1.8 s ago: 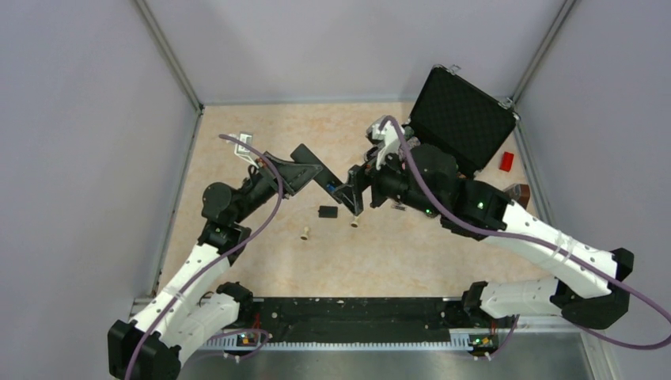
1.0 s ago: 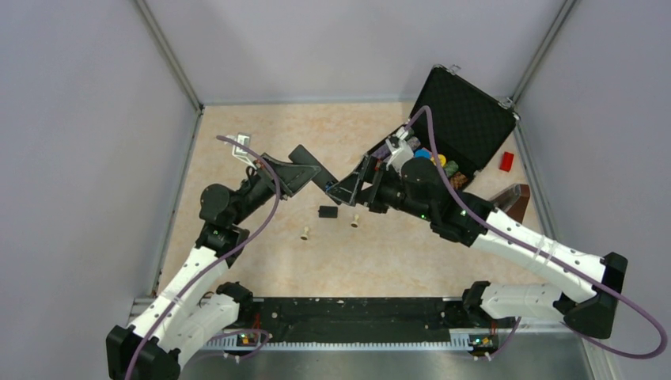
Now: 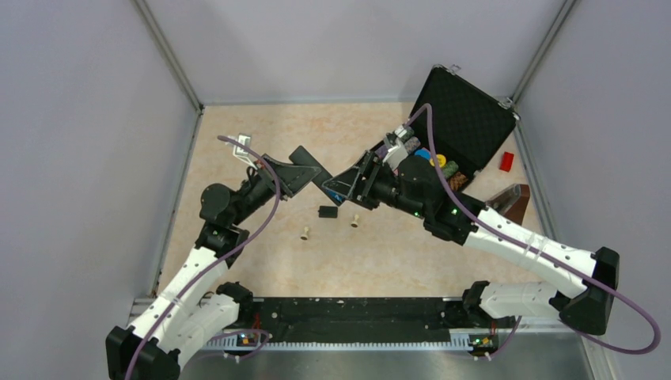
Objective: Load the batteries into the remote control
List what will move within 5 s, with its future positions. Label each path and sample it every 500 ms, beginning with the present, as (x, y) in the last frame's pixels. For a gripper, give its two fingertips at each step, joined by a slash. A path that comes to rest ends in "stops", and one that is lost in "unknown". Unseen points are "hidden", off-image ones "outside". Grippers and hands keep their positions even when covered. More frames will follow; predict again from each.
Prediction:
robot's left gripper: (319, 166)/(320, 167) (317, 165)/(318, 165) (316, 162)/(316, 162) (317, 158)/(317, 158) (317, 158)/(317, 158) (319, 160)/(319, 160) (319, 160)/(319, 161) (317, 157)/(317, 157) (315, 152)/(315, 152) (316, 154)/(316, 153) (316, 160)/(317, 160)
robot's right gripper: (324, 183)/(336, 190) (326, 184)/(334, 188) (324, 182)/(331, 186) (322, 190)/(329, 193) (324, 186)/(335, 189) (331, 180)/(338, 184) (335, 180)/(339, 182) (332, 179)/(335, 180) (326, 181)/(329, 181) (323, 185)/(333, 186) (351, 176)/(367, 180)

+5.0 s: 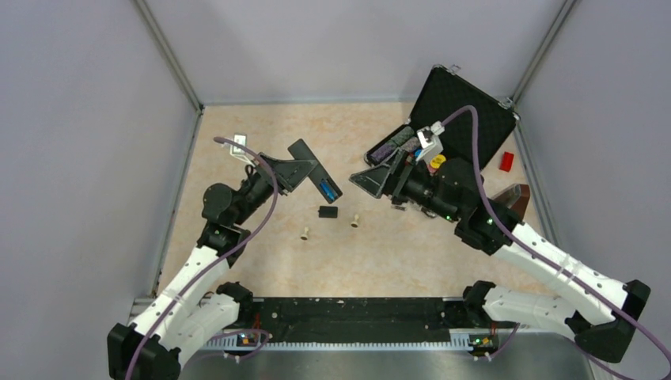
black remote control: (315, 171) (315, 188) (314, 195) (313, 196) (313, 196) (313, 196) (313, 196) (313, 196) (314, 197) (335, 201) (354, 201)
blue battery: (327, 192) (325, 207) (321, 214) (321, 215) (321, 215) (321, 215) (321, 215) (321, 215) (322, 216) (338, 218) (355, 216)
blue battery: (399, 207) hidden (399, 207) (399, 207) (399, 207) (402, 212) (403, 217) (402, 218) (401, 217) (388, 211) (378, 209)
robot's left gripper: (316, 160)/(317, 160) (318, 180)/(319, 179) (316, 187)/(318, 186) (315, 188)/(317, 187) (315, 188)/(317, 188) (316, 188)/(317, 188) (316, 188)/(318, 187) (316, 188)/(318, 187) (317, 188)/(318, 188) (339, 196)/(340, 195) (363, 191)/(363, 190)
robot's right gripper: (352, 176)/(368, 180) (391, 207)/(404, 208) (398, 203)/(402, 203) (392, 198)/(395, 198) (390, 201)/(392, 201) (395, 206)/(397, 206) (400, 211)/(403, 211) (400, 212)/(406, 213) (402, 215)/(403, 215) (388, 202)/(388, 202) (375, 204)/(376, 204)

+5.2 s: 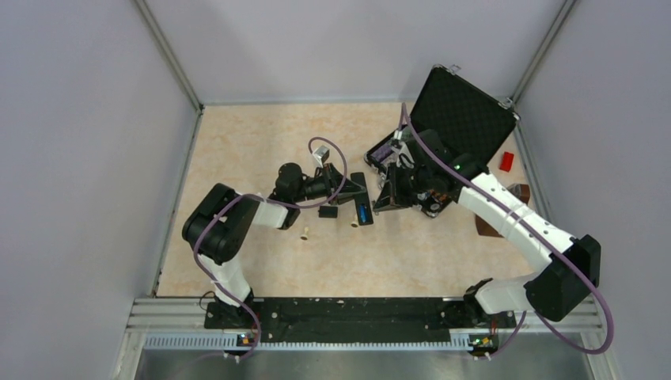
blue battery: (375, 211) (371, 216) (369, 216) (369, 215) (368, 212) (368, 206) (366, 202) stops

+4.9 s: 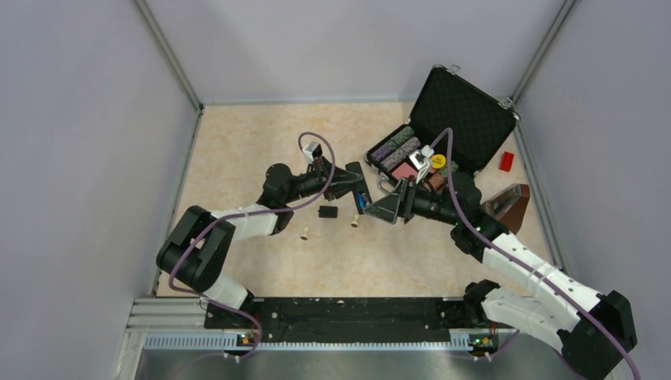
black remote control: (359, 188) (360, 191) (360, 191) (359, 191) (358, 192) (356, 192) (356, 193) (352, 197) (324, 193) (281, 188) (246, 185)
blue battery: (362, 202) (362, 206) (362, 206) (361, 206) (360, 207) (358, 209) (357, 211) (354, 217) (329, 212) (291, 205) (261, 201)
blue battery: (365, 200) (365, 205) (365, 205) (365, 205) (363, 206) (362, 208) (361, 210) (358, 216) (332, 210) (294, 203) (263, 199)
robot's left gripper: (364, 180)/(364, 177) (364, 183)/(364, 181) (364, 184)/(364, 181) (364, 184)/(364, 181) (363, 184)/(363, 182) (361, 183)/(361, 181) (361, 184)/(361, 183) (357, 188)/(358, 187) (337, 184)/(338, 184) (270, 178)/(273, 177) (241, 178)/(244, 176)
robot's right gripper: (365, 207)/(372, 204) (365, 214)/(372, 210) (368, 208)/(374, 206) (368, 208)/(373, 206) (366, 208)/(370, 208) (362, 210)/(364, 210) (362, 212)/(364, 212) (362, 206)/(369, 208) (364, 201)/(375, 201) (340, 207)/(355, 200) (330, 221)/(338, 206)

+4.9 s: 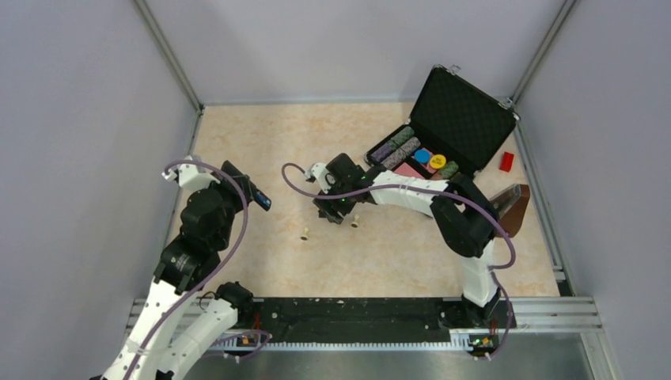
black remote control: (246, 186) (245, 184) (247, 184) (258, 184) (257, 184) (254, 184) (254, 184) (255, 185) (265, 189) (300, 187) (323, 181)
blue battery: (261, 202) (260, 199) (262, 200) (271, 200) (270, 199) (269, 199) (268, 199) (268, 201) (277, 205) (309, 204) (330, 199)
blue battery: (263, 199) (262, 197) (264, 198) (273, 198) (274, 197) (271, 197) (270, 197) (271, 199) (280, 203) (312, 203) (333, 198)
black battery cover: (328, 212) (328, 212) (328, 212) (333, 213) (335, 213) (335, 213) (335, 213) (335, 211) (339, 207) (345, 204) (342, 201)
robot's left gripper: (243, 178)/(246, 176) (241, 177)/(244, 175) (244, 177)/(247, 175) (254, 176)/(257, 174) (253, 176)/(256, 174) (251, 177)/(254, 175) (251, 177)/(254, 175) (251, 178)/(254, 176) (259, 182)/(262, 180) (300, 180)/(302, 179) (327, 173)/(329, 173)
robot's right gripper: (329, 220)/(339, 205) (330, 217)/(335, 203) (332, 216)/(335, 207) (345, 211)/(350, 203) (334, 217)/(346, 203) (334, 220)/(344, 209) (338, 221)/(344, 213) (338, 219)/(344, 212) (339, 211)/(346, 205) (348, 211)/(355, 203) (347, 211)/(354, 204)

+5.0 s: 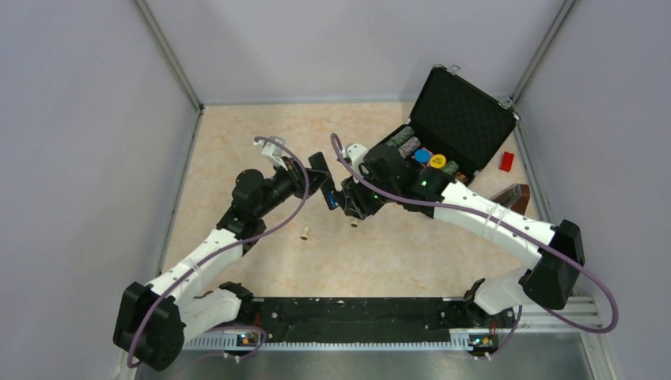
robot's right gripper: (347, 211)/(354, 204) (343, 210)/(350, 203) (342, 212)/(349, 205) (340, 213)/(348, 206) (339, 213)/(346, 206) (338, 213)/(346, 207) (338, 214)/(345, 207) (336, 213)/(342, 208) (335, 212)/(342, 208) stops

